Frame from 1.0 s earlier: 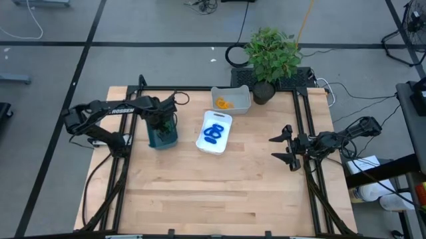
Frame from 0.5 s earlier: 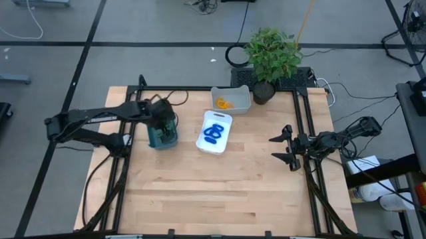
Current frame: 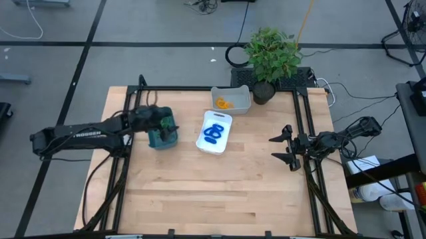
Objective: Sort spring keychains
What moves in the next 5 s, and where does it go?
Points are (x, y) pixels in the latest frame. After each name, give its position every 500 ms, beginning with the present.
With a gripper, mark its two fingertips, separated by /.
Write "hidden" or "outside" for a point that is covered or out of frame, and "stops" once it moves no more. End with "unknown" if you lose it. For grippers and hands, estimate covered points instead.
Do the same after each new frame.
robot's left gripper: (173, 114)/(180, 127) (175, 115)/(179, 129) (171, 118)/(173, 133) (162, 112)/(167, 126) stops

